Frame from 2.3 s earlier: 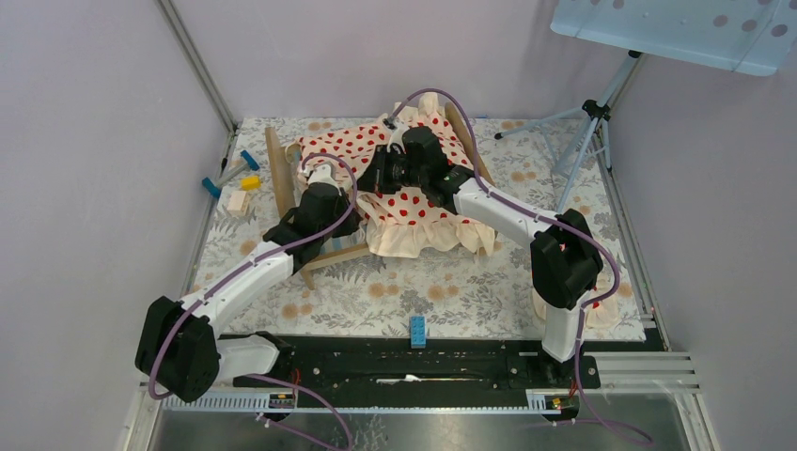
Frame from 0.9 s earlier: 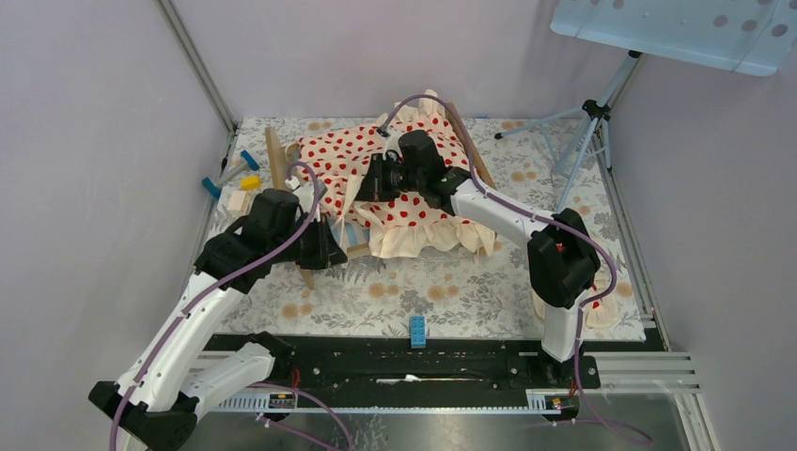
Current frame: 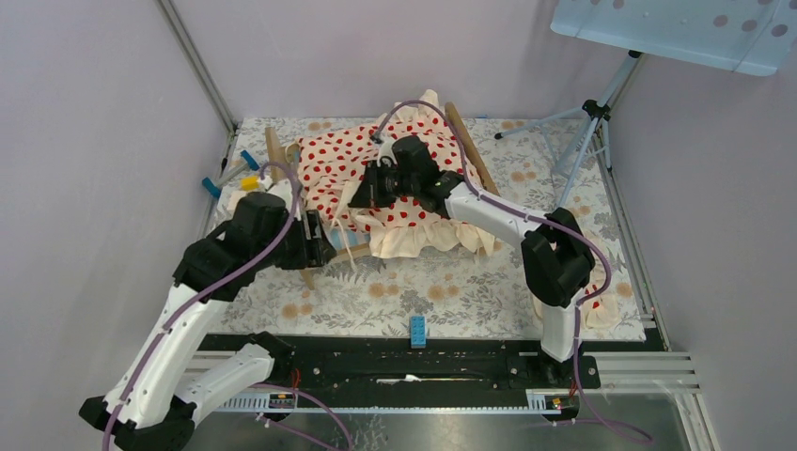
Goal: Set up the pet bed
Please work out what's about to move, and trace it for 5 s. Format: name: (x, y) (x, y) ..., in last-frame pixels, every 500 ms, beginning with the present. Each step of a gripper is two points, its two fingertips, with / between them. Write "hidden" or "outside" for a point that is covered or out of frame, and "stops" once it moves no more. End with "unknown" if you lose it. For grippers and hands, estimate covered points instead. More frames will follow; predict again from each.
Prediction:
large red-dotted ruffled cushion: (397, 181) (397, 183) (397, 184) (397, 184) (397, 184) (397, 184) (402, 182) (408, 179) (413, 176) (417, 174) (418, 173)
wooden pet bed frame: (385, 188) (385, 188) (385, 188) (385, 188) (385, 188) (385, 188) (390, 185) (396, 181) (400, 179) stops
robot's left gripper: (309, 252)/(334, 250) (281, 230)/(313, 225) (272, 236)/(304, 229) (280, 241)/(301, 237) (278, 240)/(305, 235) (289, 244)/(299, 241) (299, 242)/(303, 241) (300, 231)/(304, 231) (300, 227)/(305, 226) (306, 217)/(311, 217) (306, 217)/(311, 216)
robot's right gripper: (349, 205)/(349, 205) (344, 241)/(344, 241) (344, 242)/(353, 236) (380, 248)/(398, 236) (431, 265)/(465, 253) (442, 277)/(474, 264) (432, 289)/(459, 275) (390, 313)/(407, 289) (336, 300)/(355, 271) (318, 285)/(339, 258) (316, 271)/(335, 250)

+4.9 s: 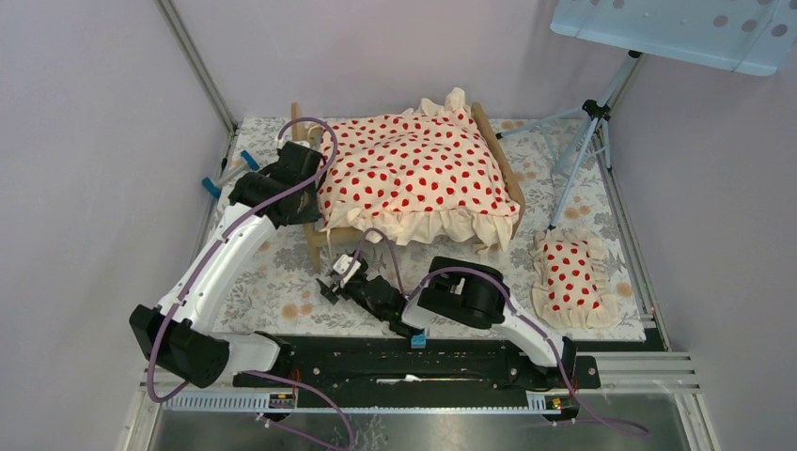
small blue block: (417, 331) (420, 330) (422, 331) (433, 339) (442, 345) stops
robot's left gripper: (306, 216)/(310, 216) (306, 217)/(311, 216) (305, 217)/(310, 216) (304, 217)/(309, 216) (305, 225)/(309, 225) (305, 236)/(310, 235) (298, 233)/(316, 228) (321, 270)/(322, 269) (334, 281)/(339, 277) (341, 283)/(349, 276) (347, 284)/(347, 283)
robot's right gripper: (317, 277)/(336, 254) (321, 263)/(333, 251) (323, 264)/(324, 263) (339, 270)/(339, 270) (344, 273)/(344, 273) (354, 291)/(354, 291) stops

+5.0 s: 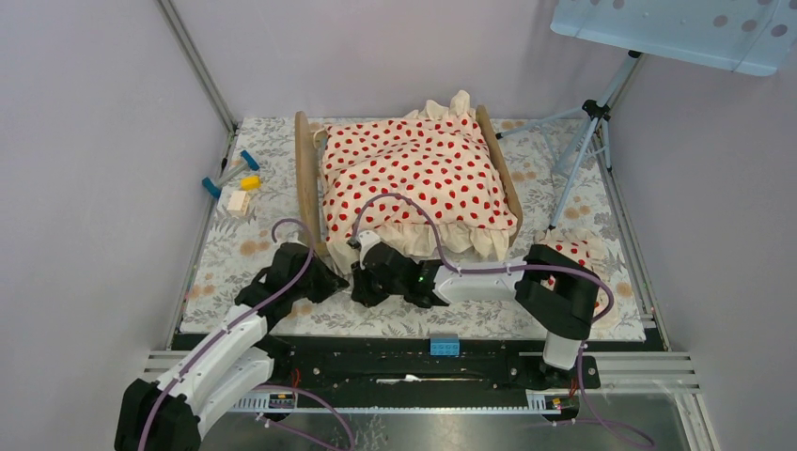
robot's left gripper: (347, 283)/(347, 283) (344, 291)/(345, 291) (344, 300)/(345, 299) (335, 300)/(336, 300) (337, 295)/(338, 294) (355, 278)/(355, 277) (363, 283)/(370, 268) (349, 291)/(362, 274) (346, 312)/(363, 302) (347, 306)/(364, 297) (356, 298)/(363, 295)
robot's right gripper: (353, 296)/(354, 295) (360, 280)/(368, 275) (356, 255)/(360, 253) (369, 279)/(376, 273) (368, 303)/(376, 294) (408, 280)/(418, 274) (426, 282)/(439, 277) (428, 288)/(444, 279) (428, 290)/(444, 281) (431, 291)/(448, 281) (435, 293)/(452, 283)

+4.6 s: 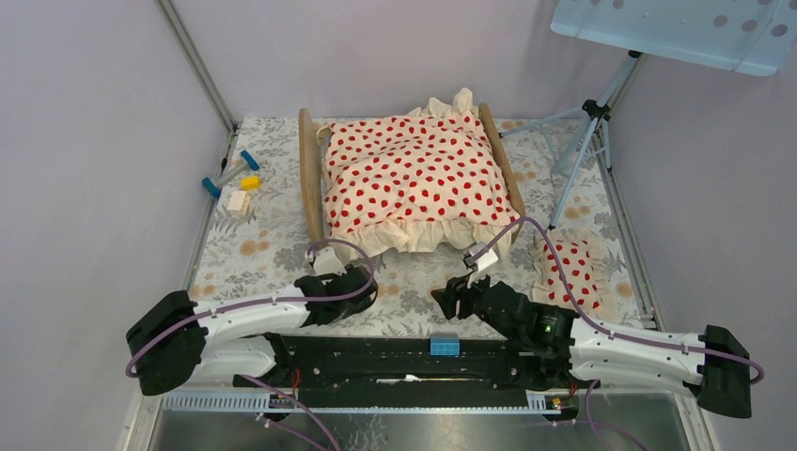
robot's left gripper: (348, 305)/(364, 296) (358, 298)/(360, 297) (347, 306)/(347, 306) (350, 289)/(351, 289) (353, 270)/(354, 270) (355, 264)/(355, 264) (350, 265)/(350, 265) (349, 267)/(349, 267) (346, 278)/(347, 257) (325, 266)/(338, 242) (319, 271)/(340, 251)
robot's right gripper: (432, 291)/(449, 281) (436, 294)/(453, 284) (430, 298)/(448, 285) (403, 320)/(412, 291) (366, 305)/(374, 277) (345, 286)/(357, 263) (343, 275)/(355, 257) (340, 268)/(349, 255) (346, 264)/(346, 264) (353, 268)/(353, 268) (345, 268)/(345, 268)

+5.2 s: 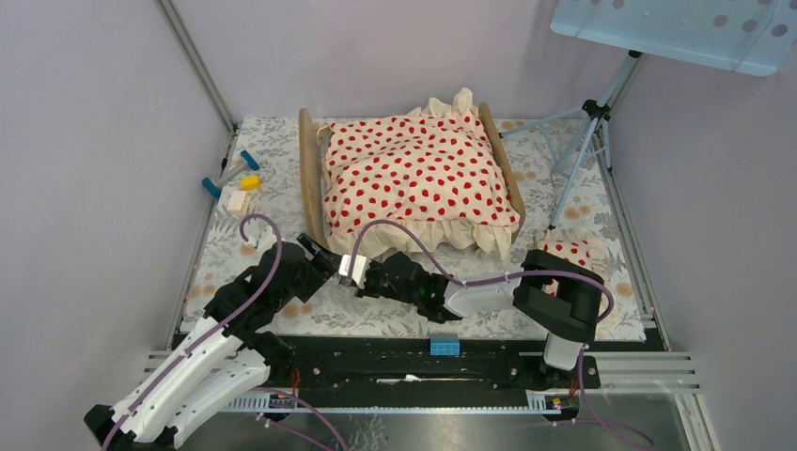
robot's left gripper: (325, 278)/(343, 259) (336, 279)/(348, 264) (343, 277)/(349, 268) (345, 273)/(346, 272) (344, 261)/(345, 261) (341, 263)/(341, 263) (337, 262)/(337, 261) (337, 259)/(337, 259) (338, 260)/(338, 259) (338, 262)/(337, 258) (321, 277)/(317, 249)
robot's right gripper: (347, 271)/(347, 271) (346, 266)/(346, 266) (344, 261)/(344, 261) (345, 263)/(346, 261) (348, 279)/(357, 255) (344, 275)/(353, 255) (335, 268)/(345, 248) (330, 261)/(335, 250) (327, 265)/(331, 256) (329, 259)/(329, 259) (337, 255)/(337, 255)

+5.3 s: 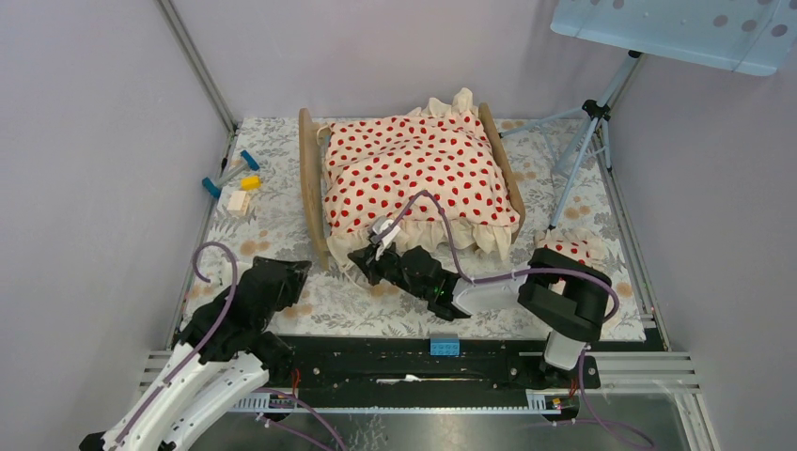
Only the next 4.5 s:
robot's left gripper: (305, 273)/(308, 263) (319, 289)/(323, 281) (327, 283)/(332, 268) (328, 278)/(333, 263) (334, 272)/(339, 260) (333, 269)/(340, 258) (336, 263)/(337, 261) (334, 259)/(335, 258) (331, 263)/(331, 263) (328, 267)/(328, 266)
robot's right gripper: (349, 253)/(349, 253) (358, 262)/(358, 262) (354, 275)/(354, 275) (351, 283)/(351, 283) (354, 286)/(354, 286) (356, 295)/(356, 295) (356, 298)/(356, 298) (349, 289)/(349, 289) (337, 267)/(337, 267) (336, 266)/(336, 266)

